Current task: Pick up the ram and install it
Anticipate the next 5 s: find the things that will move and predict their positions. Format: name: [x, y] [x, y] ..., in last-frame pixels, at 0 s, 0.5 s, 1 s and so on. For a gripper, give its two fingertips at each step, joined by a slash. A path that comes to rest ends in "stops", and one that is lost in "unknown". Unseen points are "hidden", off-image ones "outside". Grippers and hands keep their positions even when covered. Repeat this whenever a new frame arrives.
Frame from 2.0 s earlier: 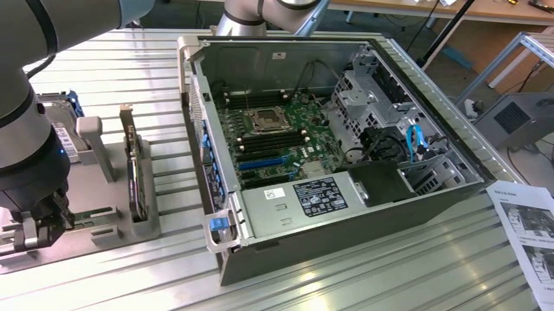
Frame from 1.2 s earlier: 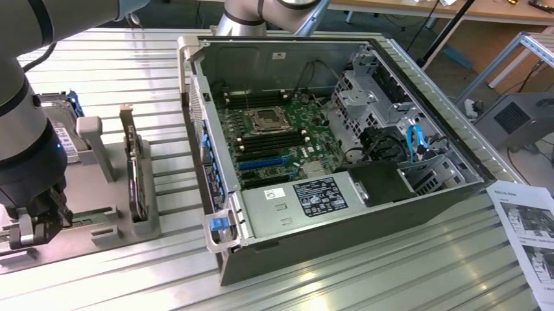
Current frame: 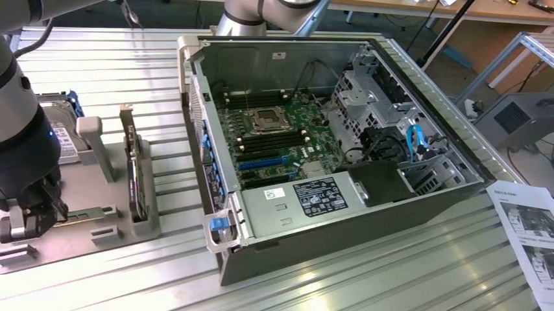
green RAM stick: [45, 223] [43, 220] [41, 218] [38, 215] [35, 212] [32, 207] [29, 203] [25, 198] [21, 194] [18, 190] [15, 187]
black robot gripper: [34, 225]/[33, 219] [31, 222]/[30, 217] [28, 219]/[27, 214] [24, 216]/[24, 211] [21, 213]/[20, 207] [16, 208]/[16, 203] [12, 204]/[11, 199] [7, 199]/[6, 194] [3, 195]/[2, 189] [2, 191]/[2, 186] [2, 187]/[1, 182]

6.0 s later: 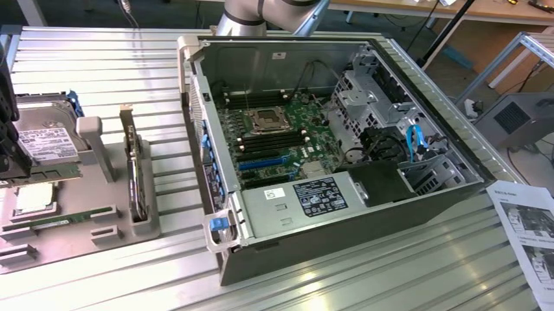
green RAM stick: [9, 180] [7, 178] [7, 178] [8, 178] [16, 176] [25, 175] [35, 173] [45, 172] [69, 168] [93, 164] [123, 160]
black robot gripper: [0, 180]/[0, 175] [0, 178]/[0, 173] [0, 178]/[0, 173] [1, 178]/[0, 172] [3, 175]/[3, 170] [12, 173]/[11, 168] [25, 171]/[24, 166] [38, 169]/[37, 164] [71, 165]/[70, 160] [104, 160]/[103, 155] [144, 155]/[143, 149]

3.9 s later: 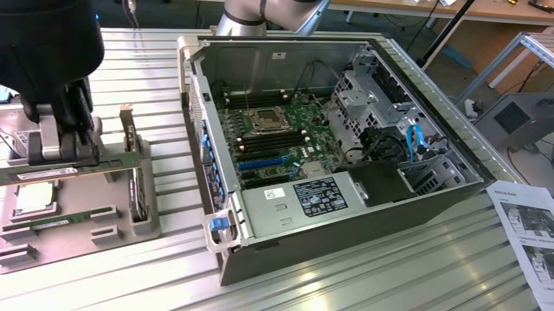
green RAM stick: [64, 169] [88, 165] [117, 161] [148, 156] [179, 152] [206, 148] [228, 146] [240, 144] [251, 142] [262, 140] [272, 139]
black robot gripper: [64, 166]/[63, 161] [97, 161]/[97, 156] [136, 156]/[135, 151] [177, 150]/[177, 145] [211, 147]/[210, 142] [238, 143]/[236, 139] [258, 140]/[256, 136] [270, 139]/[268, 135] [282, 137]/[280, 133] [292, 135]/[290, 131] [301, 134]/[299, 129]

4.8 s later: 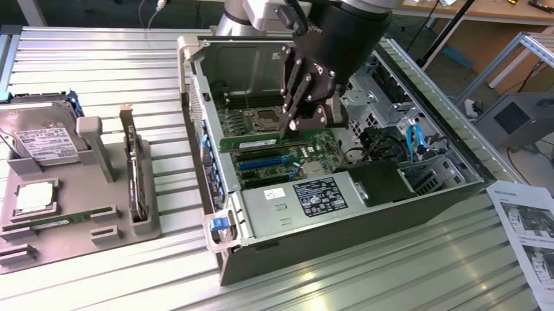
green RAM stick: [268, 139] [277, 139] [287, 138] [296, 136] [303, 135] [309, 134] [312, 134] [313, 133] [313, 132] [311, 130] [310, 127]
black robot gripper: [298, 134]/[296, 130] [306, 133]/[304, 129] [315, 132]/[314, 128] [324, 131]/[322, 127] [330, 130]/[329, 126] [336, 129]/[335, 125] [339, 129]/[337, 124] [340, 128]/[338, 124] [339, 127]/[338, 123] [338, 125]/[336, 120] [336, 122]/[335, 118]

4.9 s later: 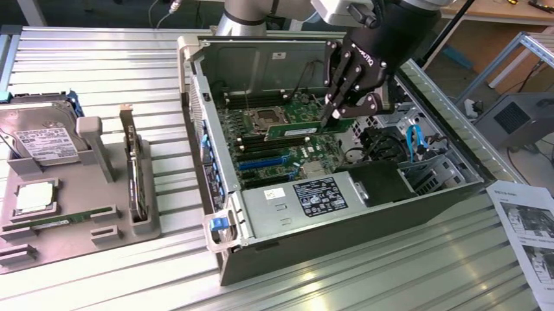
green RAM stick: [310, 128] [308, 125] [307, 121] [305, 117] [304, 114] [302, 110] [300, 107] stops
black robot gripper: [337, 123]/[335, 118] [335, 119]/[333, 115] [332, 116]/[331, 112] [330, 112]/[329, 108] [328, 109]/[327, 104] [326, 105]/[324, 100] [324, 102]/[322, 97] stops

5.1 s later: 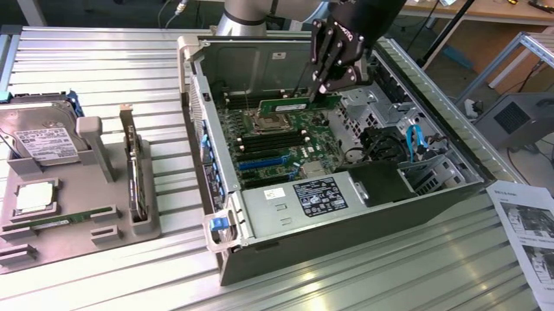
green RAM stick: [299, 105] [299, 103] [298, 102] [297, 101] [297, 100] [296, 98] stops
black robot gripper: [323, 99]/[321, 95] [322, 98]/[320, 94] [322, 97]/[320, 93] [321, 96]/[319, 92] [320, 95]/[318, 90] [319, 93]/[317, 88] [318, 91]/[316, 86] stops

